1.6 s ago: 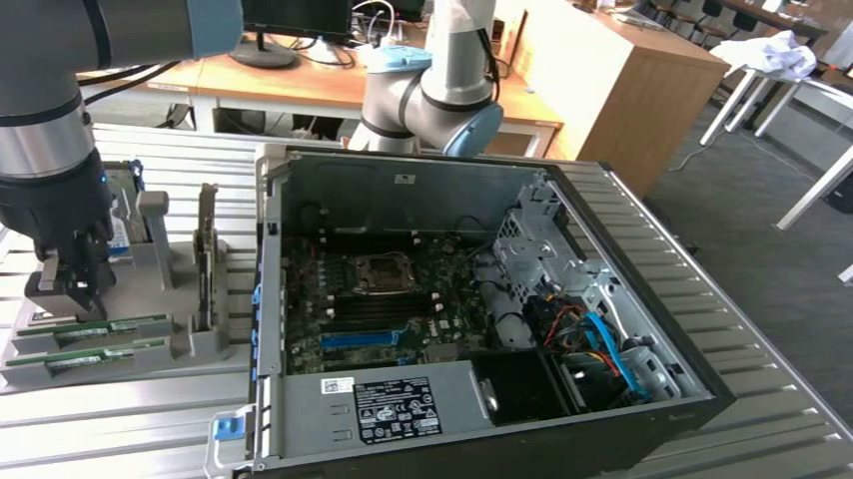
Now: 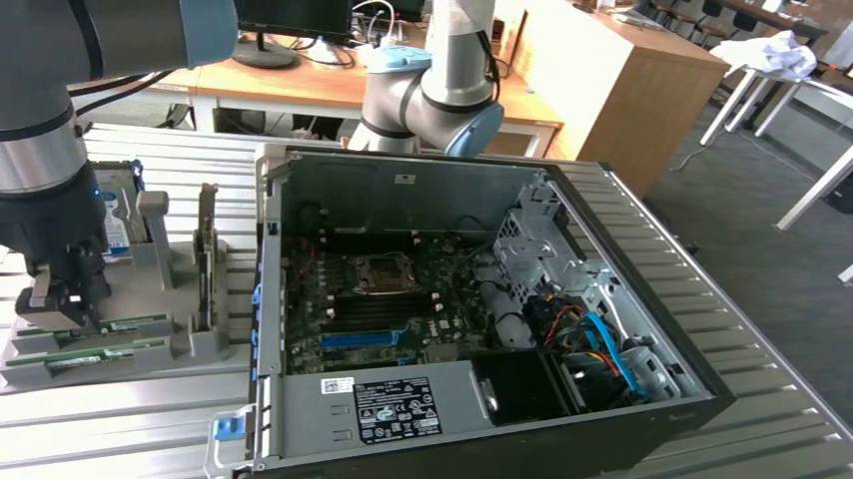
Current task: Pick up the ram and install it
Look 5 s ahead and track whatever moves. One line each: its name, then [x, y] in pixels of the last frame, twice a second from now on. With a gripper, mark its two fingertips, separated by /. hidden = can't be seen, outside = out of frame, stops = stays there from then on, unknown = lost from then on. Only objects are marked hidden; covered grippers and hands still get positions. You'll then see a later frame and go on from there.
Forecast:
gripper: [98, 301]/[89, 334] [98, 305]/[89, 338] [99, 309]/[89, 342] [97, 312]/[88, 345] [97, 315]/[87, 348] [97, 317]/[87, 351] [96, 320]/[87, 353] stops

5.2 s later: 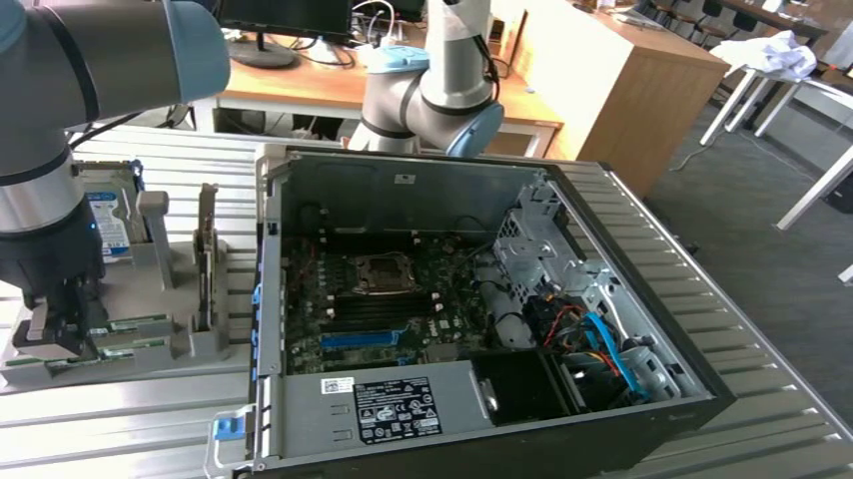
gripper: [96, 326]/[86, 360] [95, 328]/[86, 362] [95, 329]/[86, 364] [95, 331]/[86, 365] [96, 333]/[87, 367] [97, 336]/[88, 370] [98, 338]/[89, 372] [98, 340]/[89, 374] stops

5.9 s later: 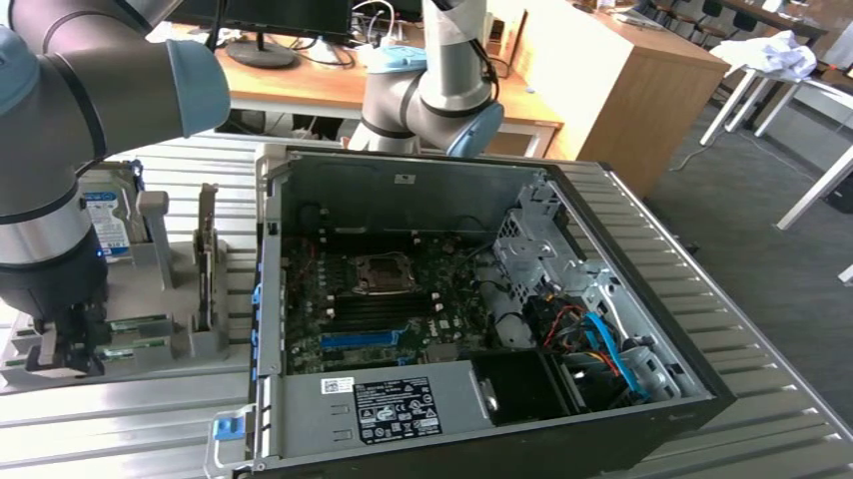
gripper: [100, 345]/[91, 379] [99, 354]/[94, 372] [97, 362]/[96, 364] [97, 362]/[96, 364] [97, 362]/[96, 364] [97, 362]/[96, 364] [96, 361]/[96, 363] [95, 358]/[95, 361] [94, 355]/[93, 358] stops

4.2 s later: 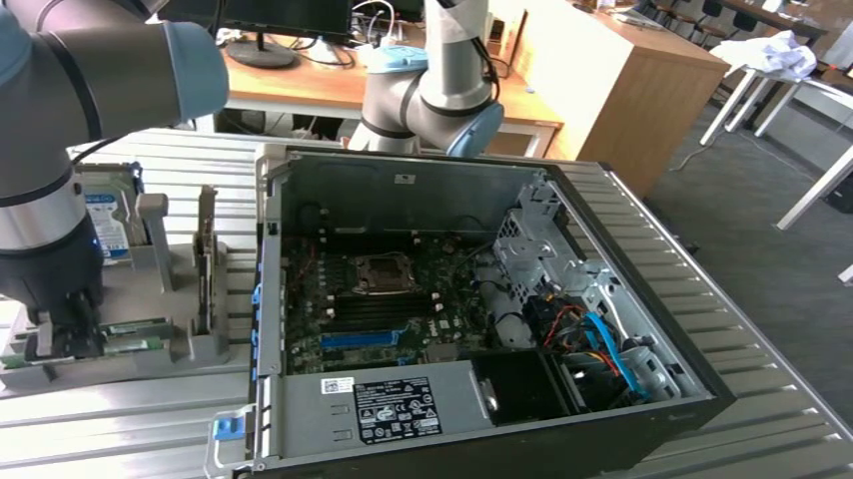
green RAM stick: [81, 353] [81, 351] [80, 349] [79, 347] [79, 346] [78, 343] [77, 341] [76, 339] [75, 337] stops
gripper: [93, 354]/[93, 356] [92, 352]/[92, 354] [91, 349]/[90, 352] [90, 347]/[90, 350] [89, 345]/[89, 347] [89, 343]/[88, 345] [88, 341]/[87, 344] [87, 339]/[86, 342] [86, 337]/[85, 339] stops

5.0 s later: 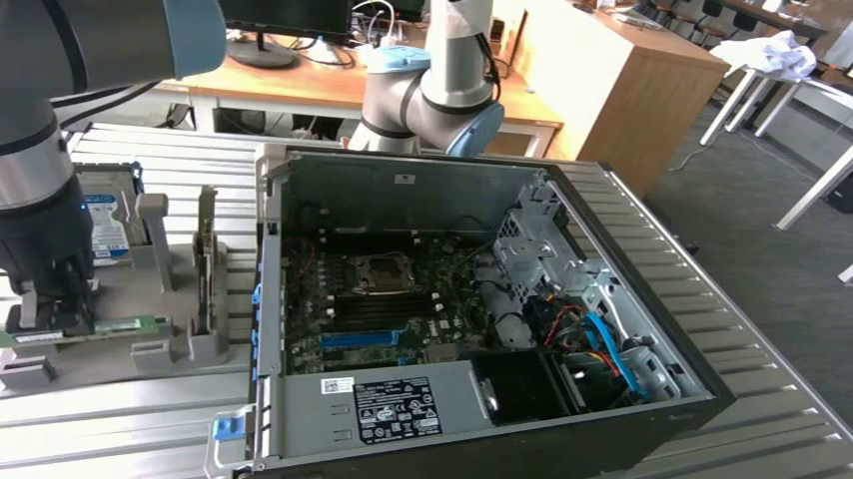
green RAM stick: [73, 333] [72, 330] [72, 328] [71, 325] [70, 322] [68, 319] [67, 315] [66, 312] [65, 308] [64, 305] [63, 301]
gripper: [84, 332]/[83, 334] [82, 329]/[82, 332] [81, 326]/[80, 329] [80, 324]/[79, 326] [79, 321]/[78, 323] [78, 318]/[77, 321] [76, 315]/[76, 318] [75, 312]/[74, 315] [74, 309]/[73, 311] [72, 305]/[71, 308] [70, 301]/[69, 304]

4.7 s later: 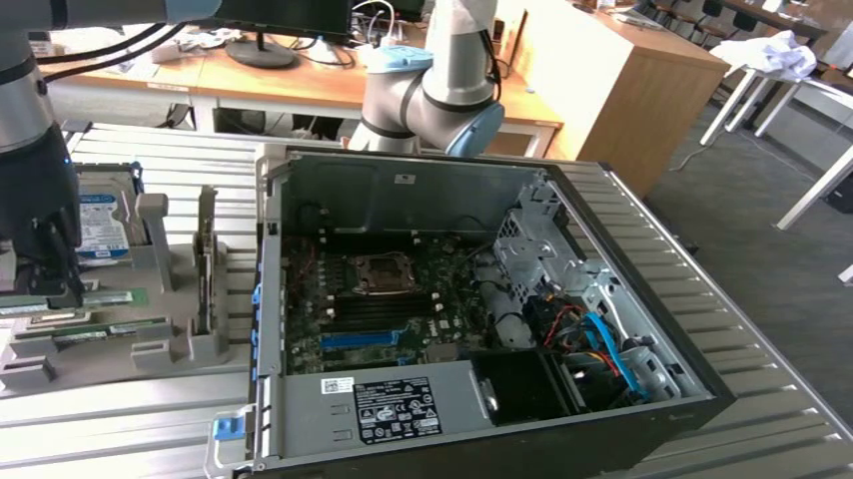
green RAM stick: [64, 303] [63, 299] [62, 295] [60, 290] [59, 286] [57, 282] [56, 277] [55, 273] [54, 268] [53, 264] [51, 259]
gripper: [71, 304]/[70, 306] [70, 300]/[69, 302] [68, 296]/[67, 299] [66, 292]/[65, 294] [64, 287]/[63, 290] [62, 283]/[61, 286] [60, 278]/[59, 281] [58, 274]/[57, 277] [56, 269]/[55, 272] [54, 264]/[53, 267] [52, 260]/[51, 262]

